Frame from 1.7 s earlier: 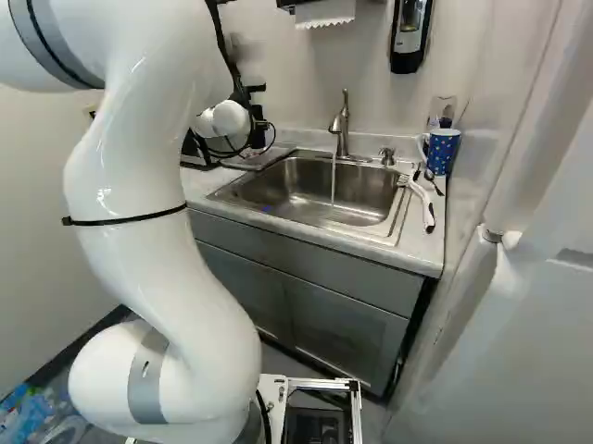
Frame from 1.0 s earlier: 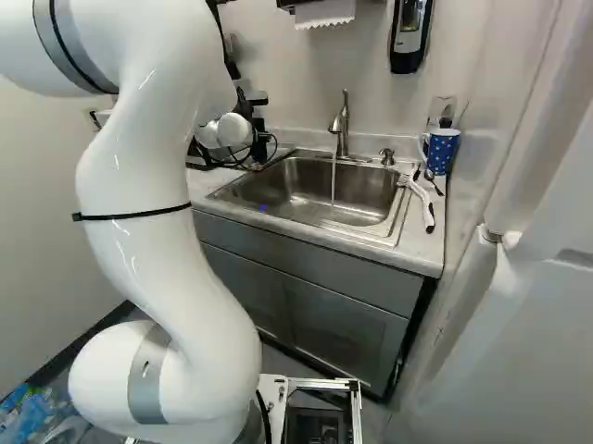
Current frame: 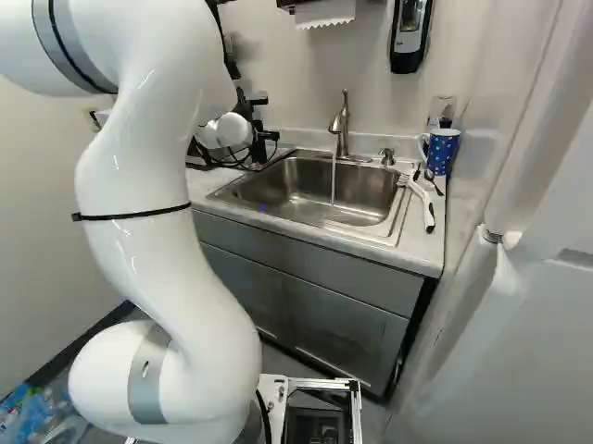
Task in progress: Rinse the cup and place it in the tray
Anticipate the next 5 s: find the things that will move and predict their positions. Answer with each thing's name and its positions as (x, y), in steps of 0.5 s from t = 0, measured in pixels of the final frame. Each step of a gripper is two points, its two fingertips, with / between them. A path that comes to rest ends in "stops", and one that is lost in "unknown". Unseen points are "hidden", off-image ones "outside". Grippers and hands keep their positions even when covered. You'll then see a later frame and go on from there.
black gripper with orange tips: (222, 108)/(264, 103) (220, 99)/(263, 93) (219, 90)/(261, 84) (224, 92)/(267, 88) (237, 104)/(283, 101) (249, 100)/(296, 98) (262, 98)/(309, 98) (275, 97)/(322, 98) (279, 94)/(325, 95) (283, 88)/(329, 89) (290, 84)/(336, 84)

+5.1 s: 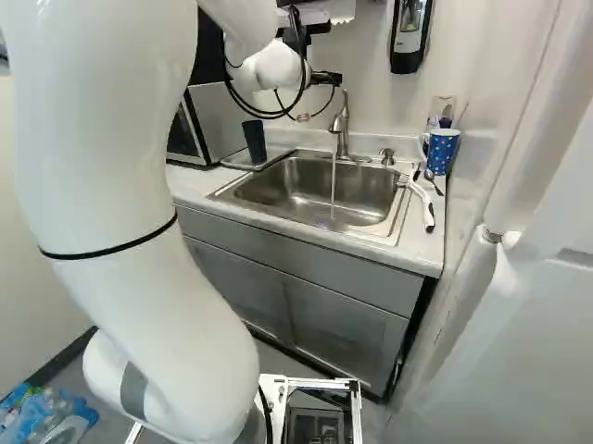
black gripper with orange tips: (291, 83)/(337, 83) (295, 84)/(343, 82) (299, 83)/(347, 81) (300, 83)/(347, 82) (301, 85)/(347, 84) (300, 87)/(347, 87) (300, 88)/(347, 88) (298, 91)/(345, 90) (297, 94)/(343, 92) (297, 98)/(341, 95) (295, 100)/(337, 97)

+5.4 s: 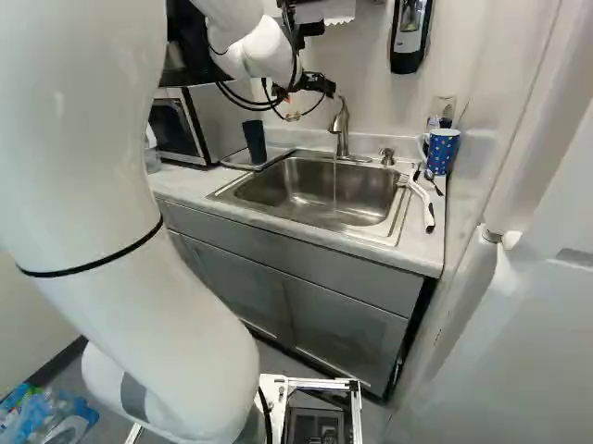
black gripper with orange tips: (288, 102)/(331, 99) (282, 109)/(324, 106) (277, 117)/(319, 115) (274, 129)/(319, 128) (278, 136)/(323, 136) (284, 143)/(328, 144) (290, 149)/(334, 151) (298, 152)/(343, 154) (303, 150)/(346, 154) (303, 146)/(347, 149) (304, 132)/(349, 133)

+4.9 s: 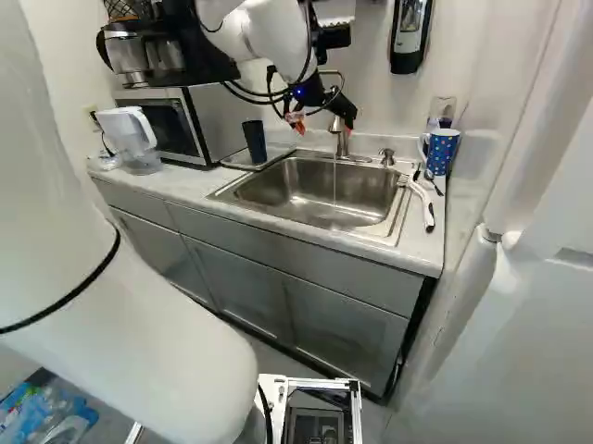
black gripper with orange tips: (303, 135)/(348, 136) (306, 121)/(350, 120) (309, 119)/(351, 118) (310, 117)/(352, 116) (310, 111)/(353, 110) (309, 100)/(353, 99) (307, 90)/(350, 89) (305, 87)/(346, 86) (302, 85)/(343, 84) (301, 86)/(341, 84) (302, 91)/(342, 90)

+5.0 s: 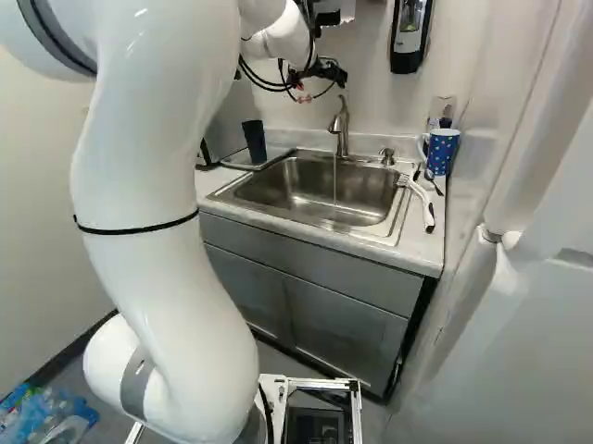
black gripper with orange tips: (302, 91)/(342, 90) (303, 94)/(342, 93) (303, 95)/(342, 95) (303, 97)/(342, 96) (302, 98)/(341, 97) (302, 98)/(341, 97) (299, 94)/(338, 93) (291, 99)/(331, 98) (283, 103)/(324, 103) (277, 110)/(320, 110) (275, 120)/(319, 120)

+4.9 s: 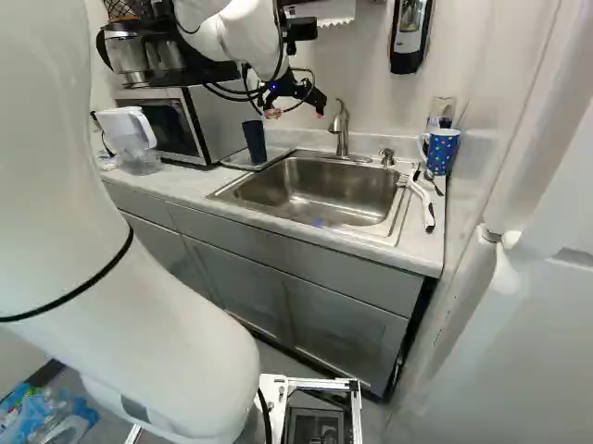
black gripper with orange tips: (274, 117)/(319, 118) (276, 128)/(320, 129) (282, 140)/(325, 141) (288, 144)/(333, 146) (294, 147)/(339, 150) stops

